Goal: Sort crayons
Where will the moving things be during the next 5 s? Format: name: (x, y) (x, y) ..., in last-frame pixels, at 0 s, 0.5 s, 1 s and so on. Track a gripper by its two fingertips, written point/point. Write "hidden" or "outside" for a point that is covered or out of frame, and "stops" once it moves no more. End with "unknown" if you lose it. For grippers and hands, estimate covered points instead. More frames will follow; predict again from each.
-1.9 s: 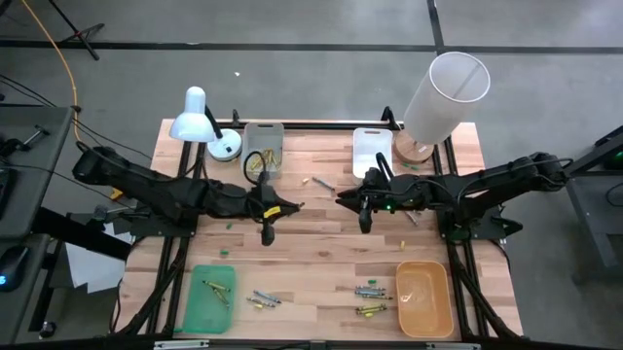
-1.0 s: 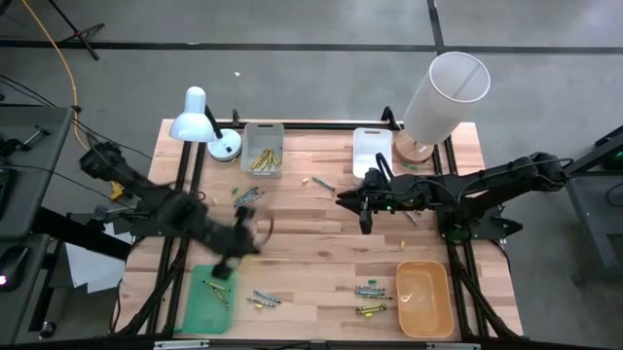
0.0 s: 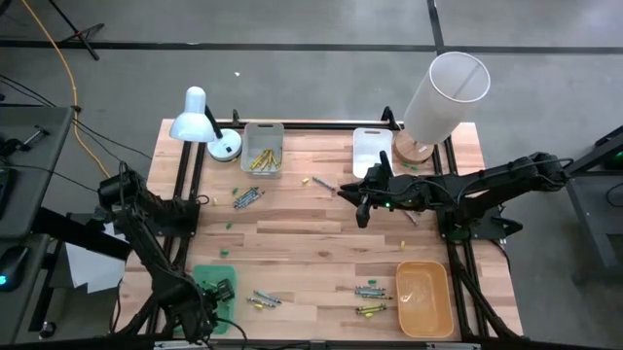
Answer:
robot's left gripper: (209, 309)/(209, 309) (214, 303)/(210, 306) (216, 281)/(208, 289) (283, 209)/(283, 217) (292, 213)/(293, 221) (291, 202)/(292, 211) stops
robot's right gripper: (338, 192)/(340, 188) (339, 193)/(341, 188) (338, 197)/(340, 193) (335, 201)/(336, 197) (335, 202)/(336, 197) (352, 264)/(351, 259) (374, 311)/(373, 305) (367, 306)/(367, 300) (370, 299)/(369, 293) (370, 299)/(369, 294) (373, 307)/(373, 302)

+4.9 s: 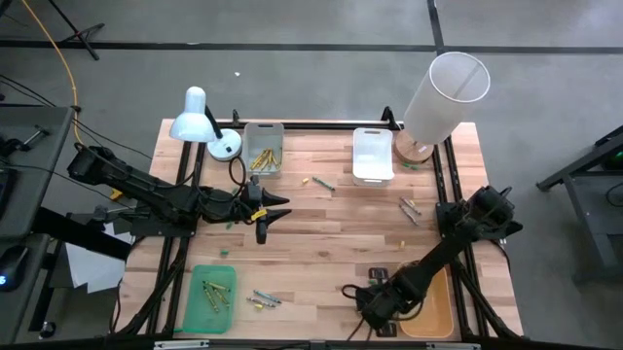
yellow-green crayon: hidden hidden hidden hidden hidden hidden (301, 209) (298, 199) (297, 198) (297, 198) (272, 193)
robot's left gripper: (289, 203)/(291, 211) (289, 201)/(291, 209) (289, 201)/(291, 209) (289, 201)/(291, 209) (283, 192)/(285, 200) (275, 188)/(275, 196) (292, 201)/(292, 210) (298, 203)/(298, 212) (310, 198)/(310, 207) (307, 201)/(307, 201) (279, 194)/(279, 194)
robot's right gripper: (371, 310)/(371, 304) (368, 301)/(368, 296) (369, 301)/(368, 296) (369, 298)/(369, 293) (365, 289)/(365, 289) (318, 232)/(318, 232) (297, 204)/(297, 204) (294, 191)/(294, 191) (294, 190)/(294, 190) (294, 192)/(294, 189) (322, 171)/(328, 155)

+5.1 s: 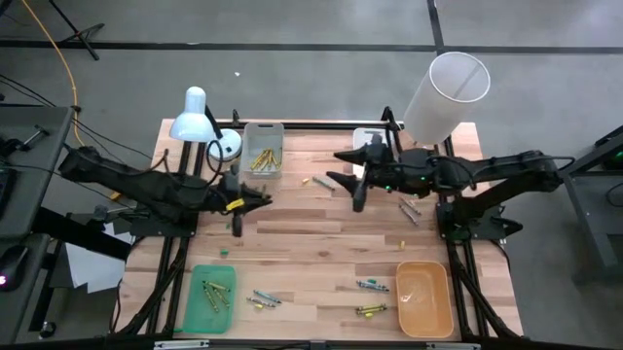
yellow-green crayon: (267, 193) hidden hidden hidden hidden (215, 296) stops
robot's left gripper: (271, 198)/(271, 198) (231, 267)/(231, 267) (209, 297)/(210, 297) (215, 298)/(216, 298) (206, 300)/(212, 303) (231, 262)/(235, 267) (271, 195)/(272, 205) (289, 192)/(288, 201) (287, 186)/(288, 195) stops
robot's right gripper: (328, 171)/(335, 155) (330, 181)/(337, 166) (325, 189)/(332, 174) (324, 186)/(332, 172) (324, 186)/(332, 172) (323, 192)/(329, 176) (325, 203)/(328, 186) (324, 204)/(328, 188) (328, 214)/(330, 198) (367, 296)/(364, 279) (375, 308)/(374, 291)

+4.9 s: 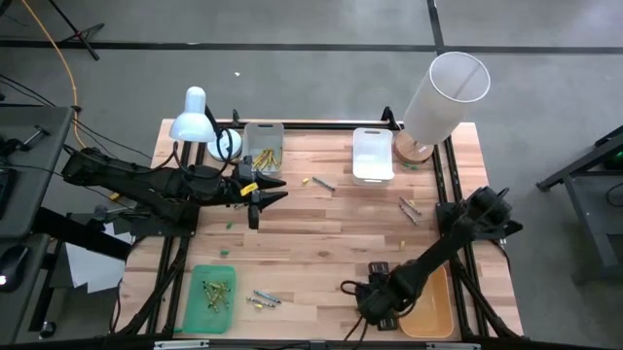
yellow-green crayon: hidden hidden hidden hidden hidden hidden hidden (320, 215) (302, 193) (300, 190) (299, 187)
robot's left gripper: (286, 184)/(288, 193) (285, 185)/(287, 193) (285, 183)/(287, 191) (285, 183)/(287, 191) (285, 183)/(287, 191) (285, 183)/(287, 191) (267, 166)/(267, 174) (276, 175)/(277, 183) (300, 189)/(301, 198) (301, 183)/(301, 193) (303, 183)/(303, 193)
robot's right gripper: (375, 309)/(373, 291) (372, 305)/(370, 288) (369, 296)/(369, 288) (369, 295)/(369, 294) (368, 298)/(368, 297) (371, 297)/(371, 294) (364, 273)/(364, 273) (324, 217)/(324, 217) (305, 195)/(305, 195) (303, 194)/(303, 194) (301, 191)/(301, 191)

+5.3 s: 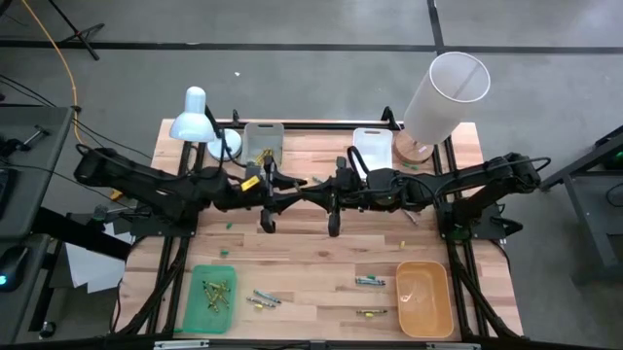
yellow-green crayon: (298, 188) (299, 187) (279, 190) (250, 231) hidden hidden hidden hidden (203, 314) stops
robot's left gripper: (308, 183)/(308, 192) (302, 182)/(302, 185) (293, 176)/(293, 176) (254, 225)/(254, 225) (208, 294)/(208, 294) (213, 307)/(213, 307) (209, 310)/(208, 311) (206, 311)/(200, 317) (249, 265)/(245, 275) (295, 204)/(294, 214) (297, 204)/(297, 213)
robot's right gripper: (301, 192)/(301, 192) (301, 189)/(301, 189) (307, 186)/(310, 177) (332, 188)/(339, 173) (326, 189)/(333, 175) (324, 188)/(332, 174) (324, 188)/(332, 175) (324, 188)/(332, 175) (324, 197)/(330, 182) (327, 208)/(330, 193) (326, 210)/(329, 194)

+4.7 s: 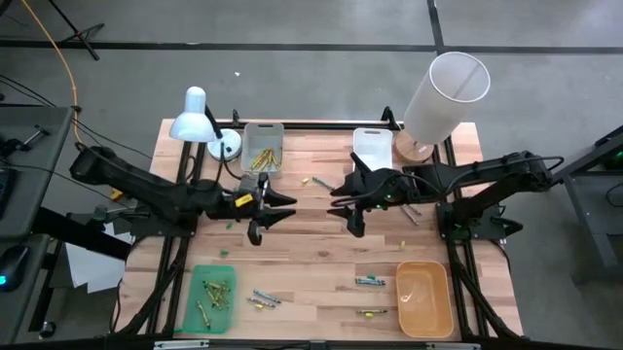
yellow-green crayon: (372, 311) (372, 311) (372, 311) (372, 311) hidden hidden hidden (340, 231) (321, 217) (302, 202) (290, 193)
robot's left gripper: (297, 203)/(296, 212) (297, 202)/(297, 211) (297, 199)/(297, 208) (296, 195)/(297, 204) (296, 194)/(297, 202) (295, 192)/(297, 201) (295, 191)/(297, 199) (295, 191)/(296, 199) (293, 199)/(292, 208) (292, 192)/(292, 202) (297, 186)/(297, 193)
robot's right gripper: (328, 210)/(331, 195) (326, 215)/(329, 199) (368, 294)/(368, 278) (391, 325)/(388, 308) (381, 320)/(380, 303) (378, 313)/(377, 307) (380, 308)/(380, 308) (345, 233)/(345, 233) (302, 207)/(302, 207) (296, 202)/(296, 202) (296, 199)/(296, 199)

